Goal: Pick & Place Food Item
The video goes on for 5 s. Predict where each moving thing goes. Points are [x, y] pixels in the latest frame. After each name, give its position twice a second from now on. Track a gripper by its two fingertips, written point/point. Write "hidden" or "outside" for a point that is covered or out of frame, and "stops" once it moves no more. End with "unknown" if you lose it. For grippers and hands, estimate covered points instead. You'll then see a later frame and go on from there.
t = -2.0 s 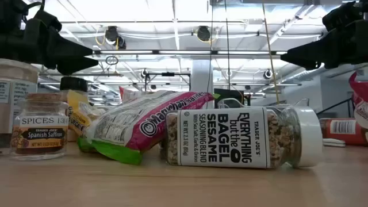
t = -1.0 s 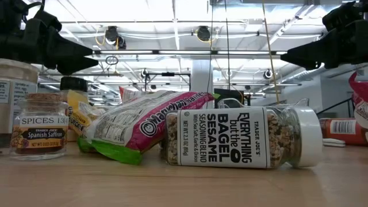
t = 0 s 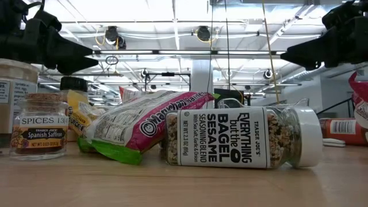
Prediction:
robot's left gripper: [99, 62]/[93, 52] [99, 40]/[92, 19] [98, 43]/[96, 24] [102, 58]/[104, 45] [113, 53]/[113, 46] [122, 64]/[122, 63] [132, 87]/[132, 86] [135, 102]/[134, 99] [140, 97]/[139, 93] [139, 96]/[139, 94] [140, 92]/[139, 92]
robot's right gripper: [289, 64]/[283, 68] [289, 61]/[284, 70] [288, 60]/[284, 71] [287, 41]/[282, 51] [262, 23]/[259, 32] [228, 30]/[227, 40] [212, 45]/[209, 54] [209, 53]/[206, 62] [210, 57]/[207, 65] stops

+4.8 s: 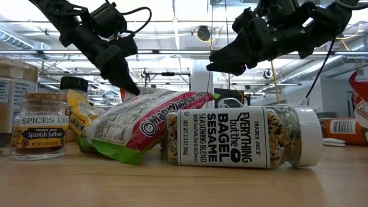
orange ramen packet: [144, 113] [145, 103] [154, 63] [161, 46] [159, 51] [167, 67] [175, 75] [177, 89] [178, 100] [178, 103] [178, 106]
robot's left gripper: [140, 94]/[140, 94] [141, 82]/[141, 82] [151, 41]/[150, 41] [156, 29]/[156, 29] [154, 36]/[154, 36] [163, 54]/[163, 54] [171, 62]/[171, 62] [174, 77]/[174, 77] [174, 90]/[174, 90] [174, 91]/[174, 91] [174, 93]/[174, 93]

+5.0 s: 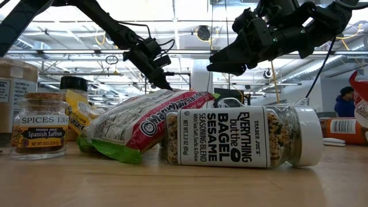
robot's left gripper: [174, 93]/[174, 93] [173, 94]/[173, 93] [174, 99]/[174, 99] [174, 101]/[174, 101] [173, 101]/[174, 101] [171, 102]/[172, 102] [170, 96]/[171, 97] [167, 80]/[168, 81] [169, 48]/[169, 45] [177, 62]/[178, 58] [169, 28]/[168, 23]

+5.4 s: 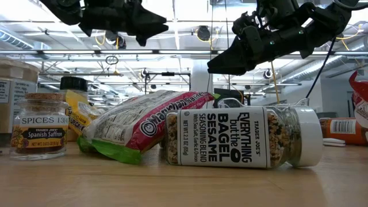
robot's left gripper: [169, 27]/[167, 20] [170, 20]/[167, 12] [170, 13]/[165, 4] [154, 21]/[148, 12] [134, 27]/[128, 18] [132, 31]/[128, 24] [132, 40]/[128, 35] [127, 64]/[125, 61] [120, 46]/[116, 38] [111, 60]/[102, 50] [94, 81]/[82, 72]
robot's right gripper: [208, 64]/[209, 70] [208, 64]/[209, 70] [208, 64]/[209, 70] [208, 64]/[209, 70] [208, 63]/[209, 69] [208, 61]/[208, 67] [207, 58]/[208, 65] [207, 58]/[208, 65] [209, 54]/[207, 65] [213, 40]/[206, 57] [216, 36]/[207, 53]

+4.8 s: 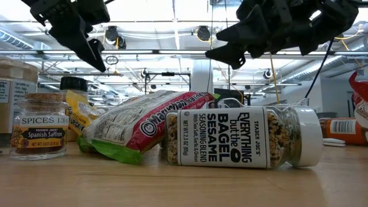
purple-label spice bottle with black cap: [74, 109] [74, 109] [74, 109] [81, 99] [94, 68] [105, 55] [110, 72] [125, 76] [132, 72] [130, 85] [129, 101]
robot's left gripper: [105, 73]/[94, 63] [90, 87]/[76, 79] [87, 97]/[73, 91] [90, 90]/[79, 85] [102, 57]/[92, 51] [111, 45]/[105, 42] [112, 65]/[109, 63] [127, 68]/[127, 67] [130, 68]/[131, 65] [129, 80]/[130, 78] [129, 95]/[130, 94]
robot's right gripper: [216, 36]/[207, 53] [216, 38]/[207, 55] [217, 41]/[208, 58] [217, 41]/[208, 58] [217, 43]/[208, 59] [217, 42]/[208, 58] [217, 42]/[208, 58] [217, 42]/[208, 58] [217, 42]/[208, 58] [214, 46]/[208, 61] [214, 46]/[208, 61]

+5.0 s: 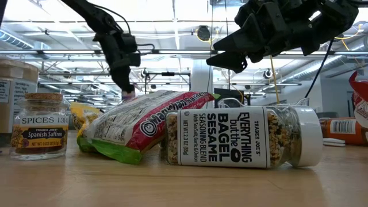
purple-label spice bottle with black cap: [129, 101] [129, 106] [129, 106] [127, 111] stops
robot's left gripper: [129, 95]/[130, 94] [131, 100]/[132, 98] [131, 100]/[133, 99] [129, 108]/[131, 107] [128, 109]/[130, 107] [127, 109]/[129, 108] [129, 108]/[130, 106] [130, 98]/[132, 95] [141, 76]/[141, 70] [162, 56]/[159, 47] [161, 61]/[162, 52]
robot's right gripper: [214, 46]/[208, 61] [214, 47]/[208, 62] [214, 47]/[208, 62] [214, 47]/[208, 62] [214, 47]/[208, 62] [214, 47]/[208, 62] [214, 47]/[208, 62] [214, 47]/[208, 62] [214, 47]/[208, 62] [214, 47]/[208, 62] [209, 53]/[208, 64]

